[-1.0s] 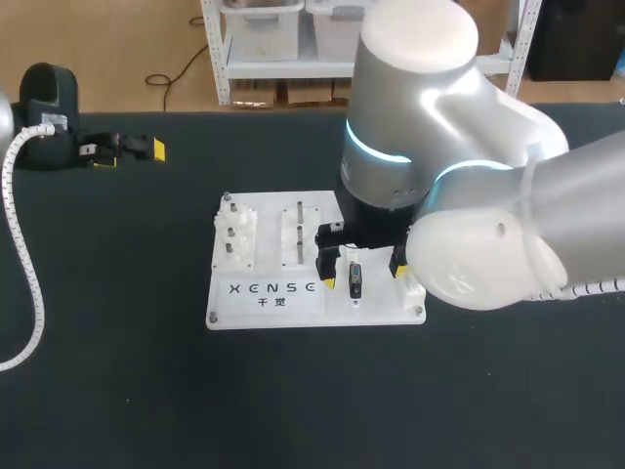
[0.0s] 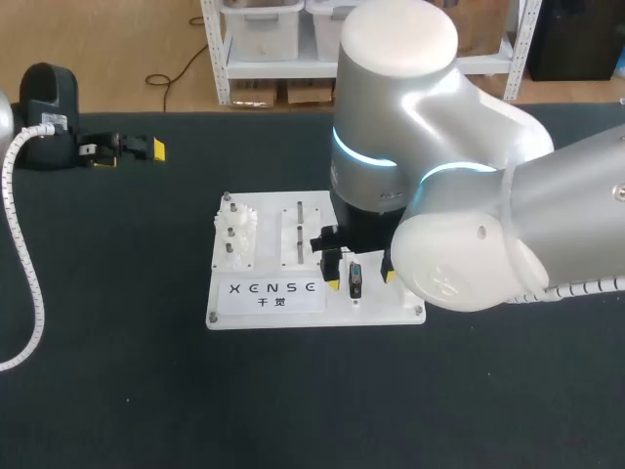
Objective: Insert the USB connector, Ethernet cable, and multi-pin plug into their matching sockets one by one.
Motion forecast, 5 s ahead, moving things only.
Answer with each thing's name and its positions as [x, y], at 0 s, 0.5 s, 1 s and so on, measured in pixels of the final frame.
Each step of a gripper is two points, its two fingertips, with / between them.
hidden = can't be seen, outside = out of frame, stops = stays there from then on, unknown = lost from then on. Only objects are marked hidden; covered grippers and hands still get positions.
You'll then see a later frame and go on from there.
black USB connector: [355, 280] [356, 280] [356, 280] [356, 280] [356, 272] [377, 261] [397, 256] [412, 257] [417, 256] stops
robot's right gripper: [339, 286]/[387, 277] [347, 285]/[377, 282] [350, 284]/[372, 282] [353, 283]/[364, 281] [352, 275]/[364, 274] [371, 263]/[383, 262] [398, 256]/[410, 255] [411, 260]/[423, 259] stops

